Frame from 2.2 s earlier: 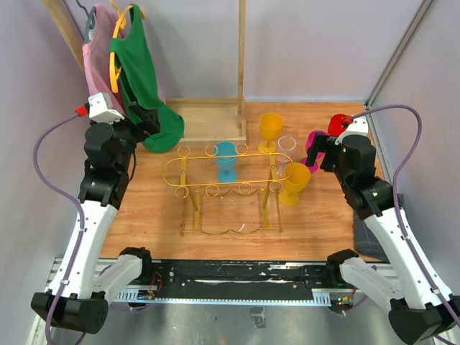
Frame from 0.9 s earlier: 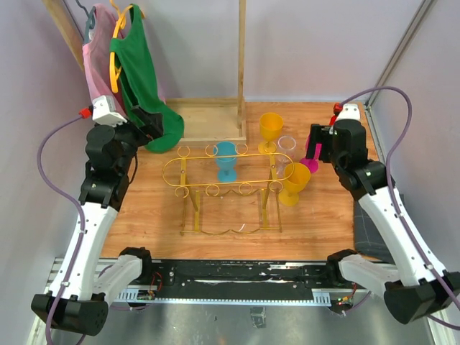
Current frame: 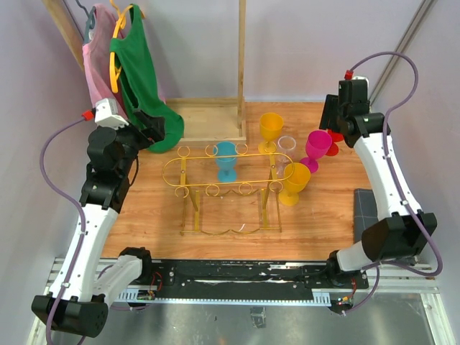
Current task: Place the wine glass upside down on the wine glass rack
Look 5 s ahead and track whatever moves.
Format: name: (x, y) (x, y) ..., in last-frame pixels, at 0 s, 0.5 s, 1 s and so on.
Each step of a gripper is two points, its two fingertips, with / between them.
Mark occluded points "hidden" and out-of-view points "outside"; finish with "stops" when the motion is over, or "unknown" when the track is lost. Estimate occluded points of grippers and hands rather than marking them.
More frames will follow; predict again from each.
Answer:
red wine glass: (336, 133) (336, 133) (336, 133) (336, 133) (339, 137) (349, 131) (348, 112) (327, 99) (279, 98) (259, 98) (255, 95)
robot's left gripper: (138, 126)/(162, 117) (140, 127)/(164, 119) (141, 129)/(165, 121) (142, 129)/(166, 121) (142, 129)/(166, 121) (141, 129)/(165, 121) (140, 128)/(163, 120) (151, 121)/(171, 116) (176, 115)/(187, 119) (184, 117)/(187, 130) (187, 117)/(178, 131)
robot's right gripper: (327, 124)/(348, 127) (326, 122)/(343, 124) (329, 123)/(343, 124) (330, 125)/(341, 126) (333, 128)/(334, 128) (341, 125)/(342, 125) (333, 105)/(334, 105) (331, 102)/(332, 102) (290, 111)/(290, 110) (279, 112)/(279, 111) (281, 103)/(281, 102)

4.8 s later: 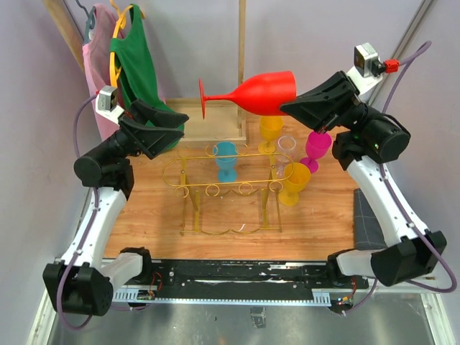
red wine glass: (255, 94) (254, 97) (230, 98) (209, 98) (196, 101) (189, 101) (181, 97) (165, 82) (166, 99) (171, 119) (179, 134)
robot's left gripper: (187, 117)/(182, 130) (187, 112)/(171, 121) (179, 112)/(158, 122) (169, 114)/(155, 120) (155, 126)/(155, 126) (152, 128)/(152, 128) (155, 133)/(154, 134) (162, 112)/(162, 112) (171, 104)/(171, 104) (175, 122)/(175, 122) (180, 137)/(180, 137)
robot's right gripper: (281, 105)/(280, 104) (283, 107)/(283, 106) (257, 101)/(257, 100) (241, 105)/(240, 104) (230, 101)/(230, 101) (237, 106)/(227, 95) (272, 103)/(264, 89) (290, 129)/(291, 109) (293, 147)/(299, 128) (294, 151)/(302, 132) (295, 150)/(302, 133)

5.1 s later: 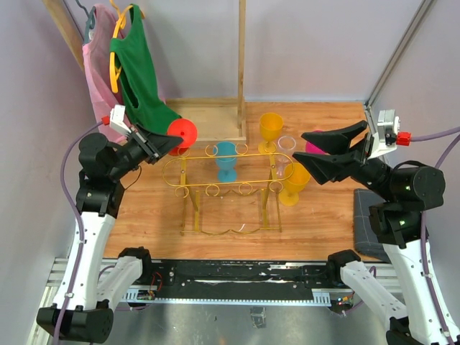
red wine glass: (180, 137) (182, 141) (183, 148) (183, 152) (181, 153) (182, 155) (182, 159) (181, 166) (180, 171) (185, 168) (190, 167)
robot's left gripper: (181, 138)/(181, 138) (182, 145)/(182, 145) (183, 151)/(183, 151) (182, 154)/(183, 154) (181, 153)/(181, 153) (182, 154)/(182, 154) (182, 159)/(182, 158) (182, 160)/(183, 159) (181, 164)/(182, 163) (182, 170)/(183, 169) (164, 156)/(168, 157)
robot's right gripper: (294, 151)/(302, 133) (293, 150)/(301, 134) (293, 149)/(300, 133) (293, 148)/(300, 132) (291, 146)/(298, 132) (291, 145)/(298, 131) (289, 142)/(296, 129) (289, 141)/(295, 128) (288, 139)/(295, 127) (287, 137)/(294, 125) (288, 125)/(298, 116)

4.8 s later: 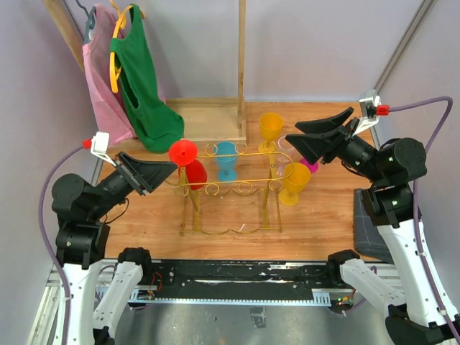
robot's left gripper: (174, 163)/(176, 163) (155, 145)/(162, 146) (154, 147)/(163, 148) (156, 149)/(164, 150) stops
robot's right gripper: (288, 134)/(296, 123) (280, 90)/(293, 85) (264, 99)/(275, 97) (265, 103)/(276, 100) (256, 117)/(266, 114) (242, 126)/(251, 122) (236, 140)/(244, 134) (232, 149)/(240, 144) (232, 151)/(238, 146) (235, 150)/(236, 150) (236, 148)/(237, 148)

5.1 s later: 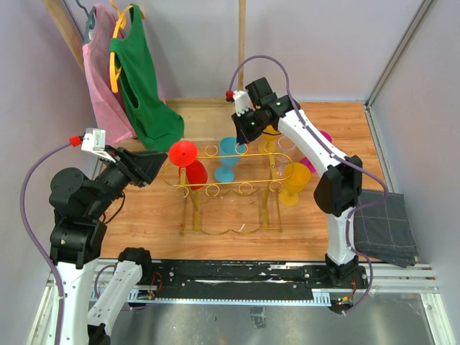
blue wine glass: (229, 157) (238, 135) (253, 117) (268, 110) (257, 106) (248, 79) (262, 68) (260, 91) (238, 108) (221, 120) (215, 124)
robot's left gripper: (157, 151)/(166, 152) (157, 151)/(166, 152) (155, 150)/(164, 150) (162, 138)/(169, 140) (182, 129)/(185, 131) (183, 129)/(185, 132) (187, 129)/(187, 132) (183, 128)/(174, 131) (175, 135)/(160, 141) (175, 137)/(160, 142) (167, 142)/(166, 142)
robot's right gripper: (238, 144)/(238, 143) (248, 125)/(248, 124) (269, 110)/(270, 109) (302, 107)/(303, 106) (287, 109)/(288, 108) (276, 65)/(276, 64) (290, 57)/(290, 57) (277, 83)/(276, 82) (258, 97)/(258, 97) (237, 105)/(237, 105) (230, 107)/(229, 106)

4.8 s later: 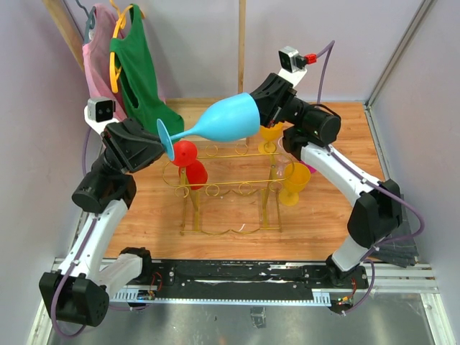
blue wine glass: (216, 123) (214, 126) (207, 124) (202, 110) (196, 101) (201, 112) (205, 123) (210, 133) (212, 140) (211, 146) (211, 151)
robot's left gripper: (169, 141)/(163, 143) (166, 144)/(165, 144) (159, 145)/(158, 146) (165, 126)/(165, 126) (182, 109)/(182, 109) (191, 117)/(191, 117) (194, 127)/(194, 127) (197, 135)/(197, 135) (201, 141)/(201, 141) (201, 146)/(201, 146) (201, 150)/(201, 150)
robot's right gripper: (231, 107)/(230, 106) (230, 108)/(227, 105) (240, 106)/(235, 101) (285, 101)/(281, 91) (296, 127)/(300, 114) (298, 137)/(304, 124) (297, 135)/(303, 123) stops

